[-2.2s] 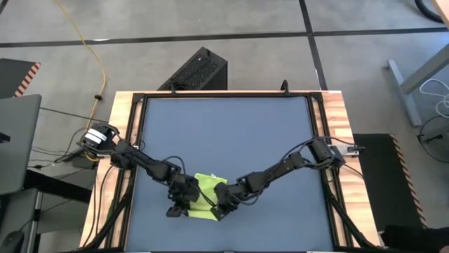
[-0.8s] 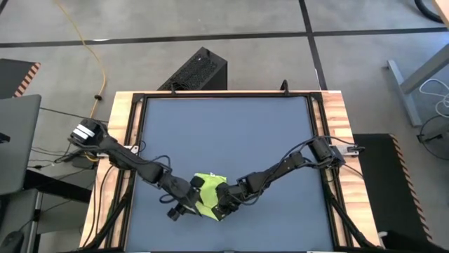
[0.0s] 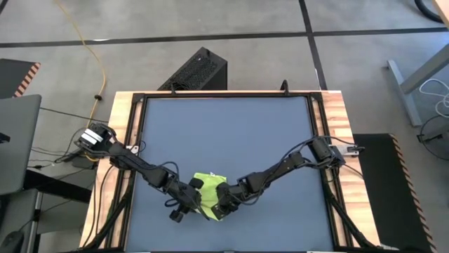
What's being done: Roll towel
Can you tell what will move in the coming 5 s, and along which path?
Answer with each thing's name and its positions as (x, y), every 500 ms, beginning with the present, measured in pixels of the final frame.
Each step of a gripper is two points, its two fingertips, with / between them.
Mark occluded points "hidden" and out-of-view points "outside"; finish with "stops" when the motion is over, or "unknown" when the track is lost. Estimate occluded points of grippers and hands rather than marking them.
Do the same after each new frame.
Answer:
robot's left gripper: (201, 207)/(198, 212) (197, 209)/(197, 209) (195, 210)/(195, 210) (193, 210)/(193, 210) (193, 210)/(193, 210) (198, 205)/(198, 205) (189, 206)/(189, 206) stops
robot's right gripper: (219, 210)/(221, 210) (218, 210)/(220, 209) (217, 197)/(223, 192) (212, 189)/(216, 187) (218, 190)/(222, 188) (218, 188)/(222, 186) (219, 187)/(223, 186) (215, 188)/(218, 185) (206, 207)/(211, 197) (205, 221)/(208, 208) (205, 217)/(208, 204)

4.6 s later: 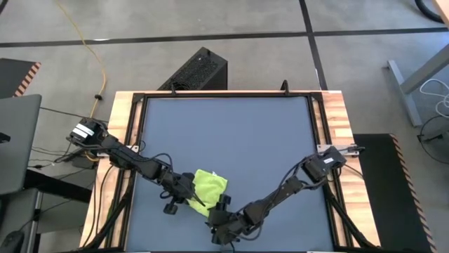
lime green towel: (206, 192) (206, 192) (206, 192) (206, 192) (207, 193) (207, 198) stops
robot's left gripper: (191, 204)/(191, 204) (190, 205)/(190, 205) (191, 204)/(191, 204) (191, 204)/(191, 204) (191, 204)/(191, 204) (190, 206)/(190, 206) (187, 205)/(187, 205) (188, 199)/(185, 205) (187, 192)/(182, 200) (188, 203)/(187, 205) (191, 202)/(191, 202)
robot's right gripper: (205, 221)/(207, 208) (205, 217)/(209, 204) (207, 213)/(211, 201) (206, 214)/(210, 203) (207, 211)/(208, 210) (207, 220)/(208, 219) (206, 226)/(206, 226) (210, 225)/(210, 224) (211, 221)/(211, 220) (209, 214)/(210, 214) (209, 216)/(211, 215)

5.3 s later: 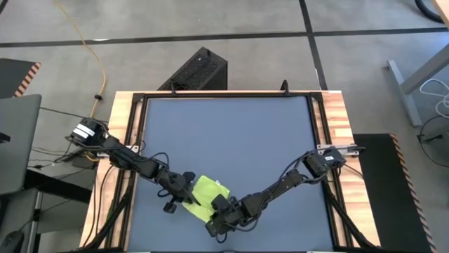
lime green towel: (206, 199) (207, 197) (207, 196) (207, 196) (207, 195) (209, 200) (210, 204) stops
robot's left gripper: (192, 202)/(192, 202) (192, 201)/(192, 201) (191, 201)/(191, 201) (192, 201)/(192, 201) (191, 202)/(191, 202) (191, 202)/(191, 202) (196, 195)/(196, 195) (185, 208)/(181, 211) (192, 207)/(183, 215) (192, 207)/(184, 213) (193, 206)/(190, 209)
robot's right gripper: (210, 217)/(212, 215) (214, 217)/(220, 208) (211, 226)/(213, 212) (211, 222)/(212, 210) (214, 213)/(214, 212) (215, 221)/(216, 221) (216, 228)/(217, 228) stops

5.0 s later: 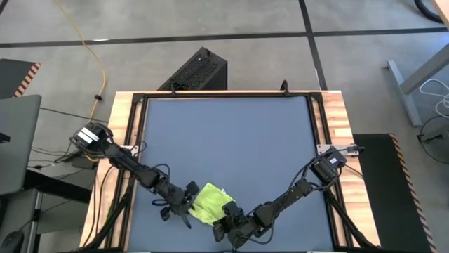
robot's left gripper: (193, 206)/(190, 209) (187, 211)/(187, 211) (186, 206)/(186, 206) (188, 200)/(187, 202) (194, 199)/(193, 201) (204, 212)/(204, 212) (204, 207)/(204, 207) (201, 206)/(201, 206) stops
robot's right gripper: (218, 226)/(218, 226) (219, 229)/(220, 229) (222, 232)/(222, 232) (225, 229)/(225, 229) (224, 227)/(224, 227) (223, 226)/(224, 226) (222, 225)/(223, 225) (220, 225)/(223, 225) (222, 220)/(225, 219) (225, 218)/(233, 215) (225, 211)/(233, 207)

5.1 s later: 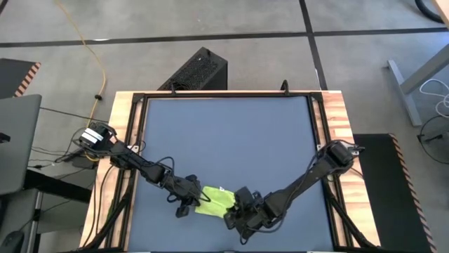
lime green towel: (216, 202) (216, 202) (217, 202) (217, 202) (218, 201) (222, 202) (222, 208) (222, 213) (220, 215) (220, 218) (220, 220)
robot's left gripper: (200, 204)/(200, 204) (203, 205)/(203, 205) (203, 205)/(203, 205) (202, 206)/(202, 206) (207, 206)/(207, 206) (221, 211)/(221, 211) (217, 218)/(217, 218) (218, 217)/(218, 217) (213, 214)/(213, 214) (208, 217)/(208, 217) (211, 212)/(211, 212)
robot's right gripper: (226, 209)/(234, 204) (222, 229)/(223, 217) (226, 225)/(225, 214) (228, 220)/(228, 210) (230, 215)/(230, 212) (227, 217)/(227, 216) (227, 224)/(227, 223) (228, 228)/(229, 227) (227, 229)/(228, 228) (226, 232)/(227, 231) (230, 236)/(231, 236)

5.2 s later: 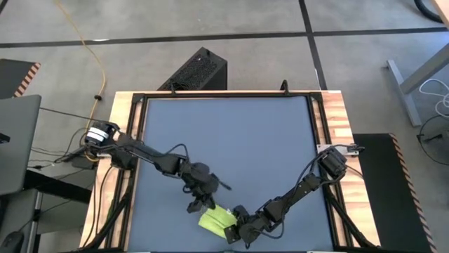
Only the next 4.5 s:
robot's left gripper: (215, 209)/(215, 210) (207, 224)/(205, 226) (210, 222)/(203, 230) (211, 221)/(203, 229) (210, 220)/(204, 228) (202, 222)/(202, 222) (199, 215)/(199, 215) (197, 205)/(197, 208) (205, 212)/(203, 214) (209, 219)/(209, 219)
robot's right gripper: (230, 236)/(231, 235) (229, 233)/(229, 233) (228, 233)/(229, 232) (228, 232)/(229, 232) (228, 232)/(229, 232) (230, 236)/(230, 236) (230, 232)/(231, 232) (229, 229)/(229, 229) (227, 227)/(228, 227) (227, 226)/(228, 226)

